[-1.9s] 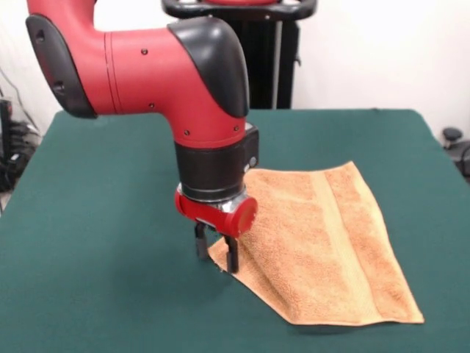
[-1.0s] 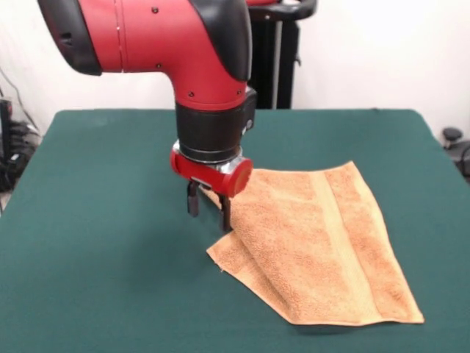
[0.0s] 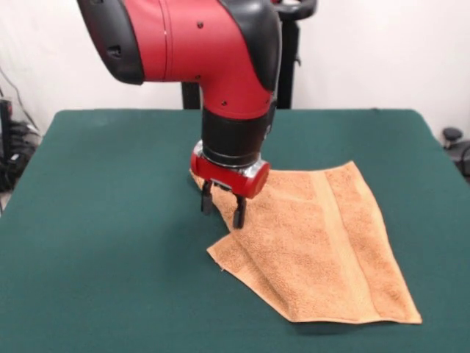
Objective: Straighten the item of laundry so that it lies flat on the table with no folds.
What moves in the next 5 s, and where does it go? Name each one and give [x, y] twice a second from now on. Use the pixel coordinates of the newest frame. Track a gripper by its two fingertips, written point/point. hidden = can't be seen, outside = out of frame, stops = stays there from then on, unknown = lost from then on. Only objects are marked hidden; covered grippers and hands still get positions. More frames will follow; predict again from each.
orange towel: [308, 239] [305, 240] [305, 240] [303, 240] [303, 240] [303, 240] [294, 243] [273, 246] [259, 248] stops
gripper: [233, 228]/[211, 216] [223, 243]/[200, 232] [223, 244]/[199, 233] [222, 247]/[213, 242] [219, 246]/[219, 246] [219, 245]/[219, 245] [210, 248]/[210, 248] [155, 251]/[155, 251] [133, 252]/[133, 252] [131, 257]/[131, 257] [130, 258]/[130, 258]

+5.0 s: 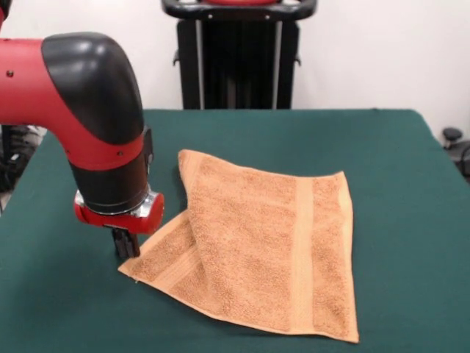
gripper: [130, 258]/[130, 258] [129, 260]/[129, 260] [127, 261]/[127, 261] [123, 254]/[123, 254] [126, 219]/[92, 217] [116, 205]/[81, 202] [122, 210]/[88, 206] [134, 219]/[100, 215] [150, 247]/[117, 243] [148, 283]/[116, 280] [135, 288]/[131, 288]

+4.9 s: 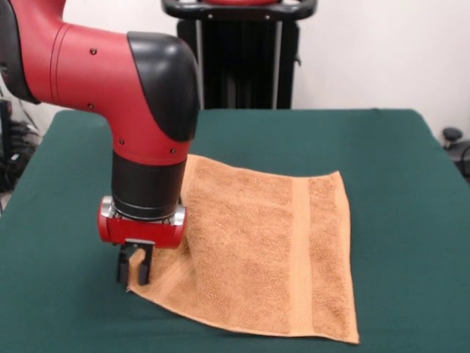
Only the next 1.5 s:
gripper: [144, 287]/[123, 285] [133, 289]/[133, 289] [131, 292]/[131, 292] [130, 294]/[130, 294]

